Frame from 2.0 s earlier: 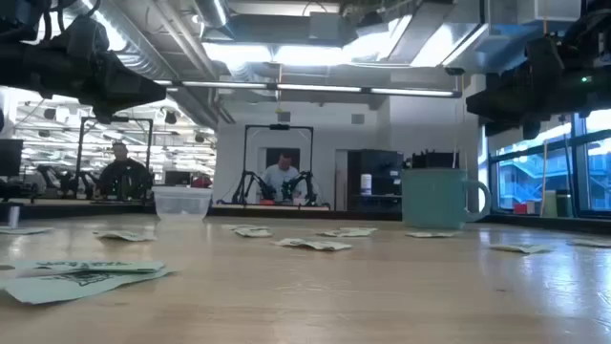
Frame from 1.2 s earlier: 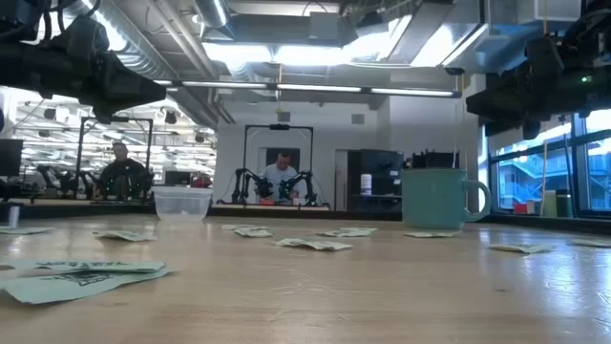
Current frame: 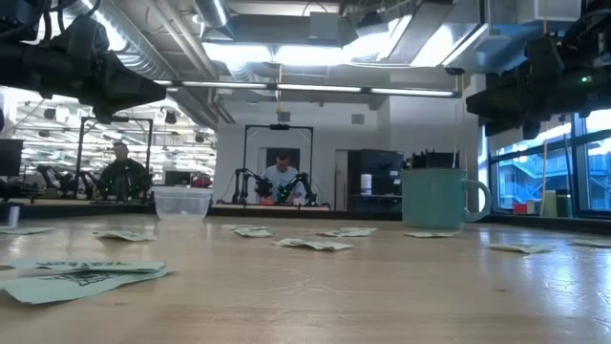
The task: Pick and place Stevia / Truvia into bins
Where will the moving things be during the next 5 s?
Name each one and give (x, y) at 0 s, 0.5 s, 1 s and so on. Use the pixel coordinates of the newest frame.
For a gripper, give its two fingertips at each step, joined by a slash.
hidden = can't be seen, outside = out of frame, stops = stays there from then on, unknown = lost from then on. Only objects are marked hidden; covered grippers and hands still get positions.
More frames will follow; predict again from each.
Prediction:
robot's left gripper: (165, 97)/(165, 94) (165, 97)/(165, 94) (165, 97)/(165, 94) (165, 97)/(165, 94) (165, 97)/(165, 94) (165, 97)/(165, 94) (165, 97)/(165, 94) (165, 95)/(165, 91) (163, 56)/(153, 44) (126, 104)/(114, 94) (29, 173)/(22, 168)

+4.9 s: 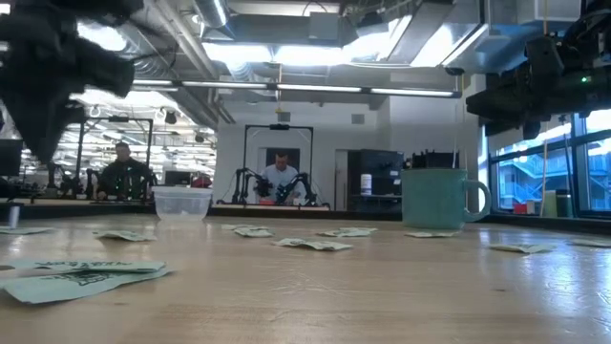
pale green sweetener packet: (21, 230) (21, 230) (21, 230) (21, 230) (20, 228) (94, 182) (167, 155) (180, 169) (180, 192) (180, 215) (180, 215)
robot's left gripper: (40, 165)/(32, 158) outside outside outside outside (65, 186)/(65, 186) (169, 147)/(169, 147) (180, 176)/(180, 176) (173, 193)/(174, 194) (201, 165)/(204, 165) (257, 145)/(255, 144)

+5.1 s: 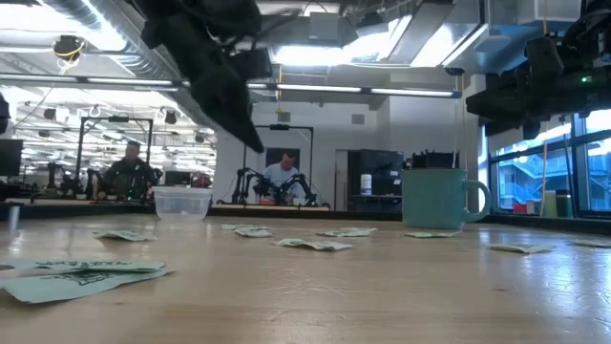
pale green sweetener packet: (244, 227) (244, 227) (248, 225) (238, 192) (212, 161) (195, 168) (187, 192) (182, 210) stops
robot's left gripper: (260, 154)/(259, 153) (255, 215)/(254, 217) (250, 234)/(249, 235) (236, 213)/(236, 213) (213, 146)/(213, 146) (190, 174)/(190, 174) (187, 184)/(187, 184) (184, 180)/(186, 181) (209, 146)/(211, 145) (227, 127)/(229, 125) (229, 126)/(230, 125)
robot's right gripper: (466, 98)/(467, 105) (466, 98)/(467, 105) (466, 98)/(467, 105) (466, 98)/(467, 105) (466, 98)/(467, 105) (466, 98)/(467, 105) (466, 98)/(467, 105) (466, 92)/(467, 99) (448, 39)/(446, 46) (528, 151)/(533, 153) (603, 205)/outside

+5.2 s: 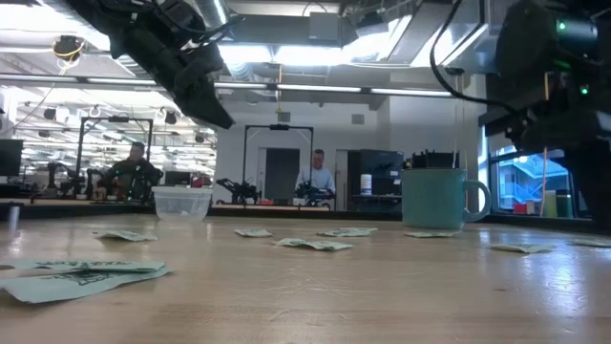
pale green sweetener packet: (594, 243) (594, 243) (590, 227) hidden hidden hidden hidden hidden hidden hidden hidden
robot's left gripper: (229, 127)/(230, 125) (229, 127)/(230, 125) (229, 127)/(229, 125) (229, 126)/(230, 125) (229, 126)/(230, 125) (230, 125)/(231, 124) (230, 125)/(231, 124) (231, 125)/(232, 123) (241, 96)/(241, 92) (213, 102)/(205, 96) (195, 113)/(184, 108)
robot's right gripper: (609, 222)/outside outside (589, 189)/(589, 189) outside outside outside outside outside outside (514, 65)/(523, 71) (513, 188)/(522, 189)

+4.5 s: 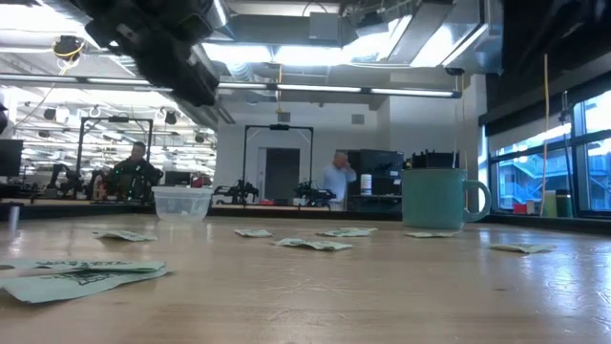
robot's left gripper: (211, 102)/(202, 96) (194, 113)/(183, 107) (191, 111)/(178, 105) (191, 111)/(179, 106) (191, 111)/(178, 106) (194, 116)/(183, 112) (194, 116)/(183, 111) (205, 109)/(194, 105) (208, 113)/(199, 109) (150, 137)/(134, 133) (137, 157)/(116, 155)
robot's right gripper: (510, 69)/(519, 75) (514, 194)/(522, 195) (536, 245)/(541, 245) (544, 255)/(548, 255) (545, 238)/(546, 238) outside outside outside outside outside (499, 131)/(504, 133)

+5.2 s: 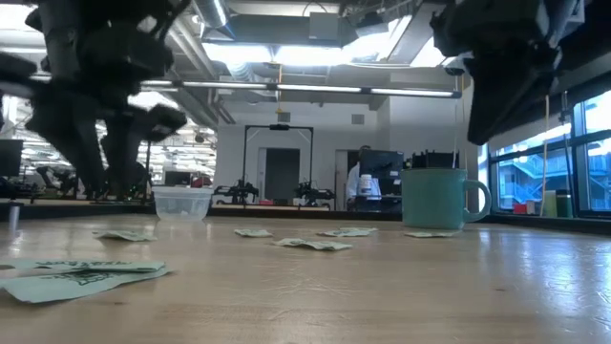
pale green sweetener packet: (124, 235) (128, 236) (134, 229) (142, 196) (171, 159) (187, 164) (187, 192) (186, 206) stops
robot's left gripper: (124, 190)/(102, 189) (119, 235)/(97, 238) (112, 240)/(106, 240) (109, 226)/(108, 226) (158, 154)/(158, 154) (180, 164)/(180, 164) (180, 193)/(180, 193) (184, 171)/(184, 173) (217, 122)/(215, 118) (220, 113)/(215, 108) (203, 118)/(192, 111)
robot's right gripper: (472, 139)/(476, 141) (463, 139)/(467, 141) (463, 139)/(467, 141) (464, 139)/(468, 141) (463, 139)/(467, 141) (460, 138)/(464, 140) (460, 138)/(464, 140) (443, 141)/(448, 143) (409, 139)/(414, 143) (393, 124)/(398, 135) (418, 147)/(424, 153)

